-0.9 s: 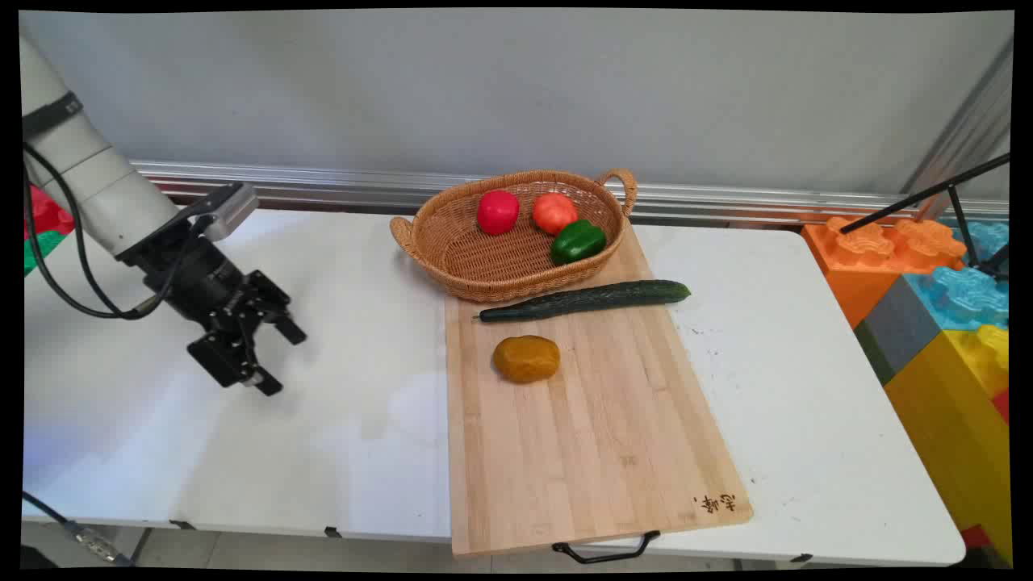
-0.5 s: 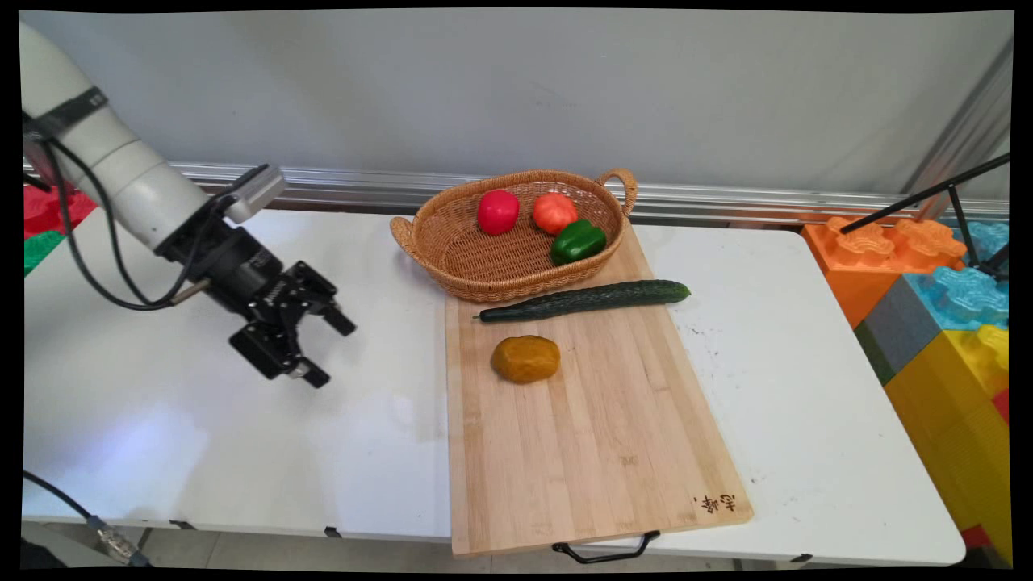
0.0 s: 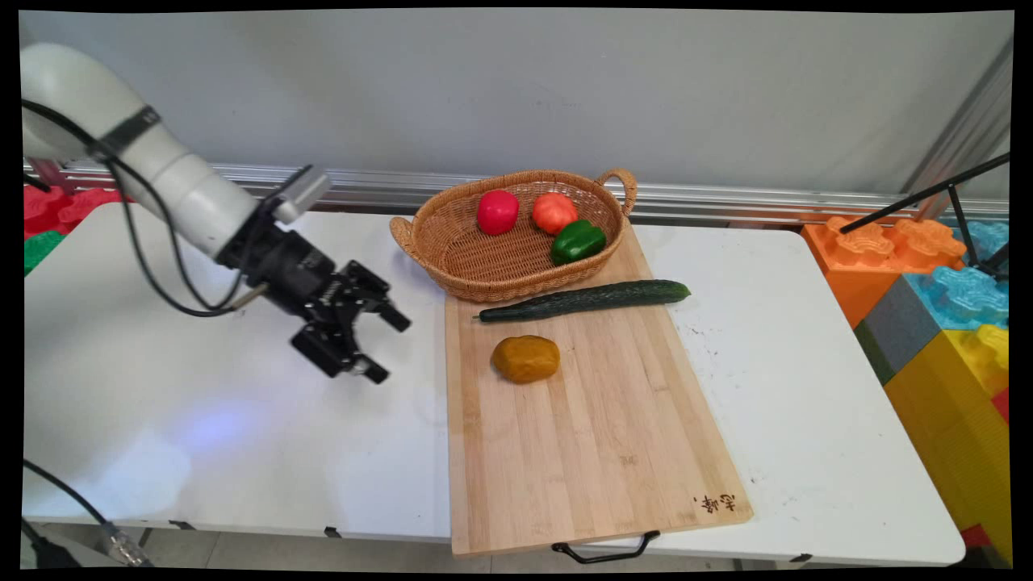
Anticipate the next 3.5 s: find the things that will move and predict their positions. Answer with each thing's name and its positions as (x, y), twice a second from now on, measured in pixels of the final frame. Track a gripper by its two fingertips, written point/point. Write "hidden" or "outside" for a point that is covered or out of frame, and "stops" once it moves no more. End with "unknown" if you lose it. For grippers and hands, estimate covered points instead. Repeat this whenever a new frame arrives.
yellow-brown potato: (526, 358) (526, 358) (526, 358) (526, 358) (528, 346) (531, 331) (530, 307) (509, 226)
black robot gripper: (405, 326)/(384, 378) (458, 328)/(446, 379) (486, 330)/(479, 382) (511, 333)/(510, 385) (520, 323)/(522, 371) (525, 310)/(528, 352) (527, 288)/(532, 324) (509, 211)/(518, 240)

